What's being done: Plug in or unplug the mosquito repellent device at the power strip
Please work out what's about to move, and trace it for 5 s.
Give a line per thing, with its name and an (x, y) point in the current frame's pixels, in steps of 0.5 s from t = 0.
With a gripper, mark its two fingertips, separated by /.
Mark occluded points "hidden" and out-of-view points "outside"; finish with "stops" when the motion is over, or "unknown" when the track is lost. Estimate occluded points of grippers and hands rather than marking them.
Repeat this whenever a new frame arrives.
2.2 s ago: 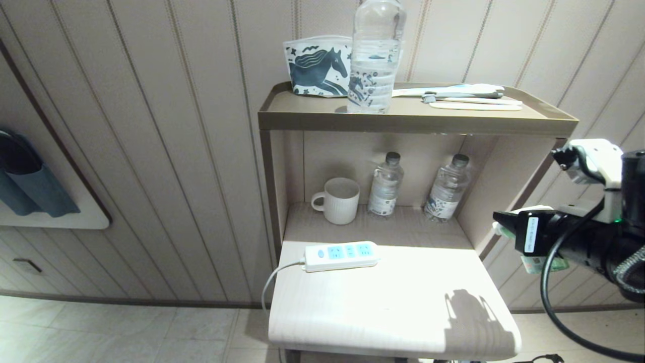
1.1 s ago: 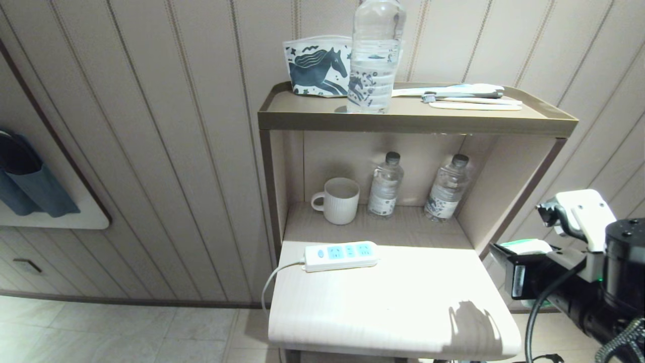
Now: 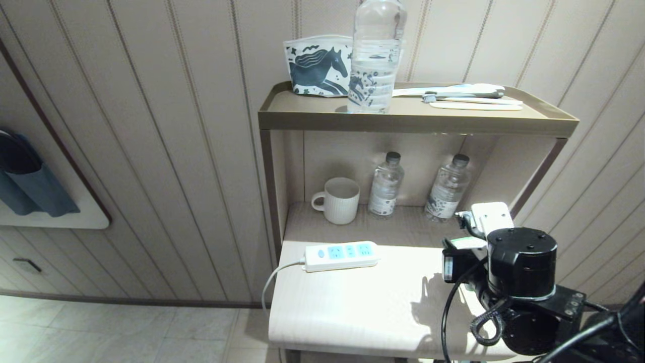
green and white mosquito repellent device: (469, 262) (461, 268) (453, 273) (451, 275) (450, 274) (458, 257) (463, 245) (451, 238) (439, 233) hidden hidden
robot's right gripper: (442, 241)/(473, 240) (442, 245)/(474, 246) (437, 260)/(468, 259) (430, 257)/(460, 254) (428, 255)/(458, 251) (430, 240)/(462, 236) (443, 212)/(477, 213) (440, 206)/(473, 211) (428, 211)/(458, 216) (414, 208)/(442, 212) (413, 203)/(440, 206)

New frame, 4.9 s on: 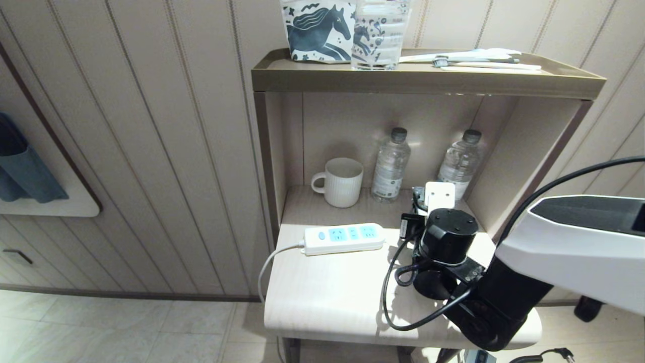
robot's right gripper: (412, 205)/(439, 208) (414, 202)/(441, 205) (414, 199)/(441, 202) (411, 201)/(438, 203) (406, 205)/(439, 206) (409, 197)/(456, 199) (427, 190)/(487, 191) (519, 213)/(563, 212) outside outside outside

